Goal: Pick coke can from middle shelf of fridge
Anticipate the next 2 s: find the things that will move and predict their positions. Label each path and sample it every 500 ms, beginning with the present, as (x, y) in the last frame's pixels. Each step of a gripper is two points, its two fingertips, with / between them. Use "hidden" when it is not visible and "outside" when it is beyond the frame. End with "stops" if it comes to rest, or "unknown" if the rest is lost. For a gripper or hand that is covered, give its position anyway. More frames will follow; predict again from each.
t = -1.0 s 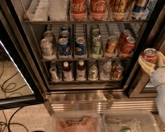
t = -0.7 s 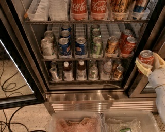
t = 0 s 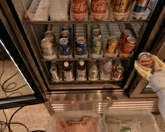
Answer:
red Coca-Cola can: (144, 64) (141, 84) (140, 97) (139, 104) (138, 112)
yellow robot gripper: (136, 62)/(153, 55) (132, 84)/(151, 76) (130, 97)/(149, 88) (129, 107)/(148, 96) (128, 117)/(146, 103)

